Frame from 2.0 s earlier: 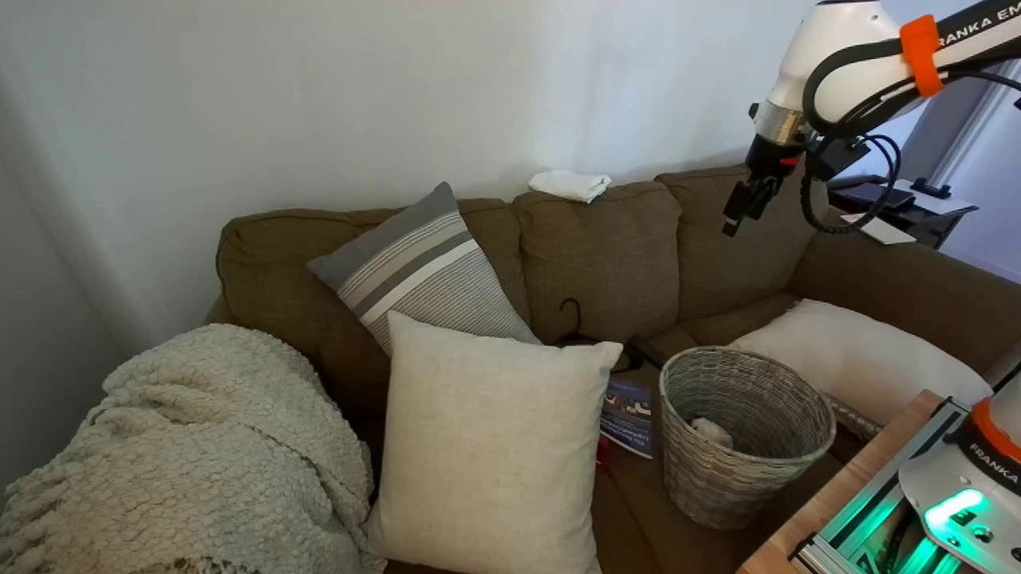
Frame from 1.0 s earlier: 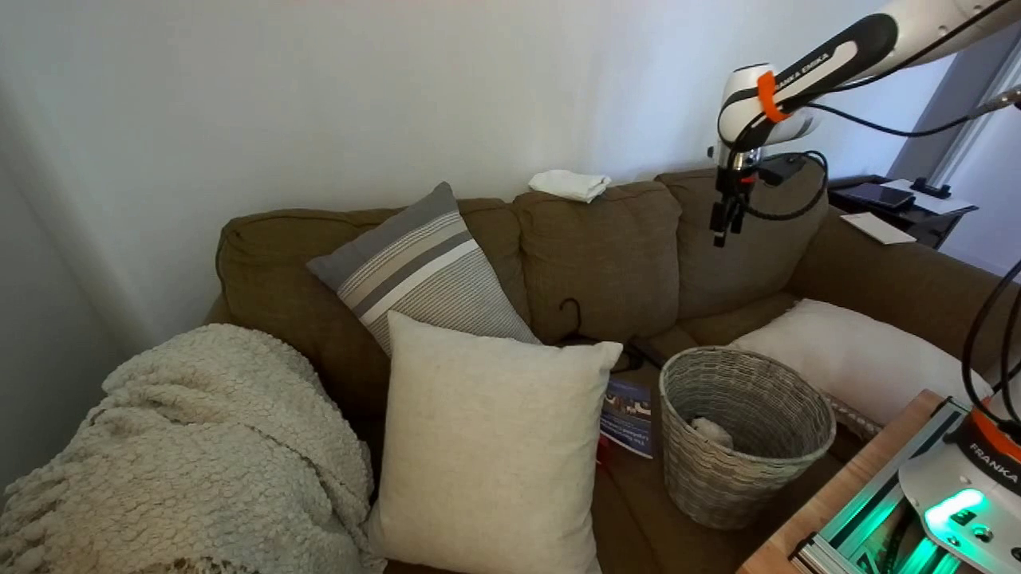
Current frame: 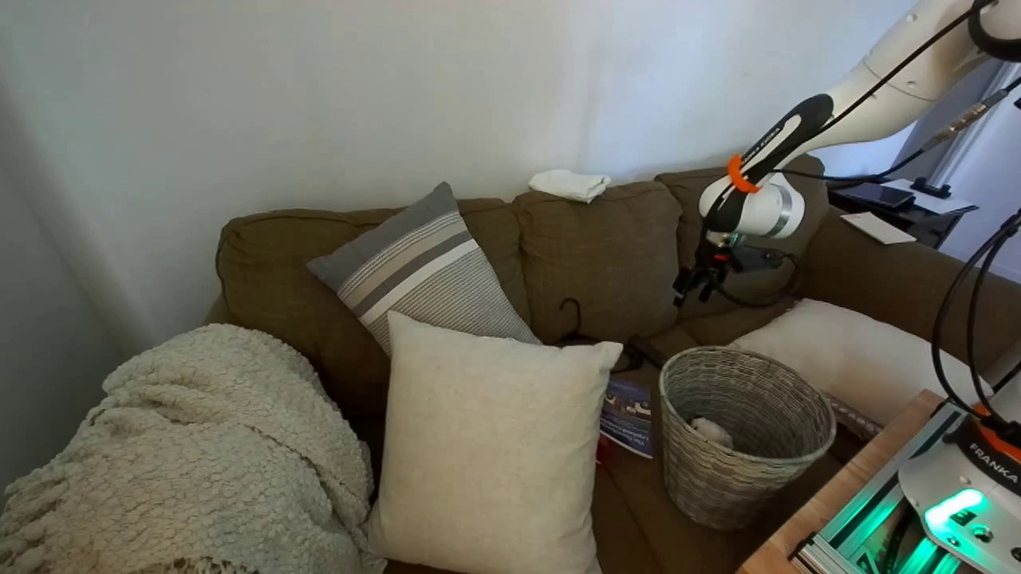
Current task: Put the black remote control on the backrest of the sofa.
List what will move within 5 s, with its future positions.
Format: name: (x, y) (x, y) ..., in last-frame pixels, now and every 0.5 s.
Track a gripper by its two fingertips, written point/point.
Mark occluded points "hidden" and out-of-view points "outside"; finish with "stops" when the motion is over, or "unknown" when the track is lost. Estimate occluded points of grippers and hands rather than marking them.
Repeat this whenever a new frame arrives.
gripper: (701, 302)/(678, 307) (687, 347)/(662, 345) (736, 313)/(704, 312) (730, 298)/(702, 305) (718, 299)/(694, 309) (691, 331)/(678, 346) (687, 349)/(676, 365) (680, 356)/(669, 373) (671, 354)/(659, 373) (670, 355)/(658, 374) (679, 358)/(664, 375)

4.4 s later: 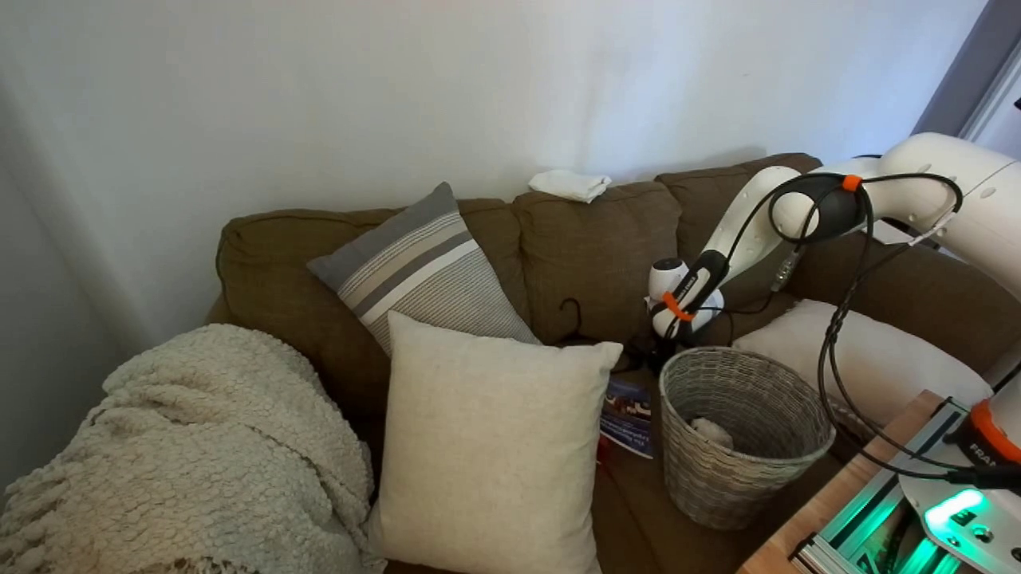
black remote control: (648, 354) (648, 354) (648, 355) (651, 354) (690, 329) (677, 327) (676, 354) stops
gripper: (671, 356)/(658, 374) (676, 357)/(661, 375) (684, 364)/(675, 373) (679, 365)/(674, 372) (702, 313)/(697, 321) (722, 252)/(715, 259) (731, 229)/(722, 237) (719, 307)/(708, 320) (708, 353)/(692, 369) (701, 353)/(686, 369) (713, 349)/(703, 364)

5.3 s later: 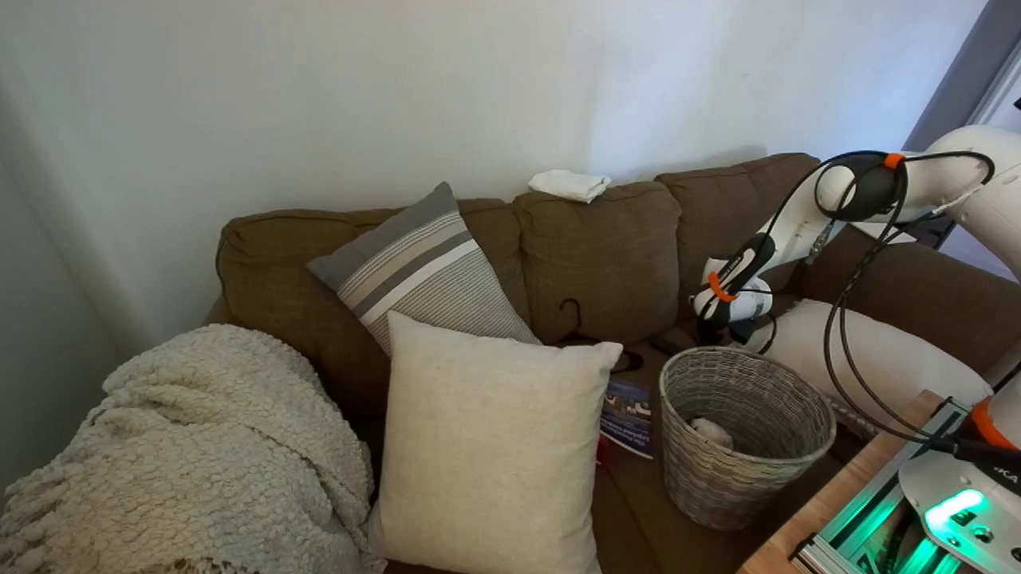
black remote control: (676, 354) (676, 354) (676, 354) (676, 354) (676, 350) (689, 331) (710, 313) (697, 271) (685, 228) (669, 202) (655, 196)
gripper: (710, 358)/(700, 373) (702, 353)/(690, 368) (702, 352)/(689, 367) (694, 357)/(685, 368) (691, 356)/(683, 364) (704, 337)/(700, 345) (723, 311)/(722, 320) (707, 226)/(699, 234) (703, 220)/(694, 227) (685, 206)/(672, 211) (672, 205)/(659, 210)

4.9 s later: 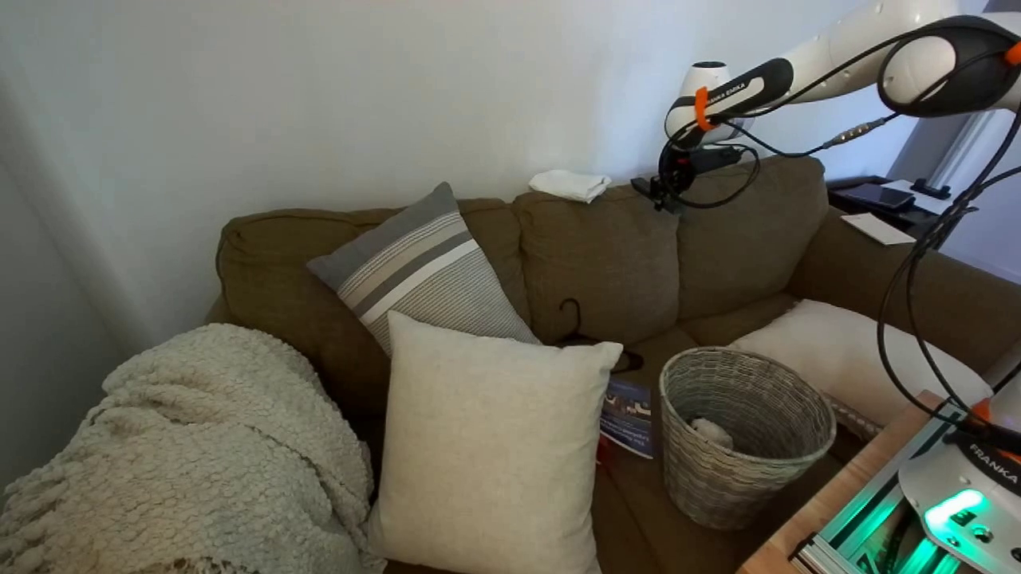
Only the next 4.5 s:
black remote control: (656, 196) (654, 196) (654, 198) (647, 199) (621, 196) (625, 190) (622, 192) stops
gripper: (673, 204)/(660, 209) (672, 205)/(660, 210) (674, 208)/(661, 213) (668, 205)/(656, 210) (637, 206)/(624, 211) (640, 198)/(626, 202) (646, 195)/(631, 197) (630, 202)/(613, 204) (635, 189)/(608, 190) (661, 152)/(634, 157)

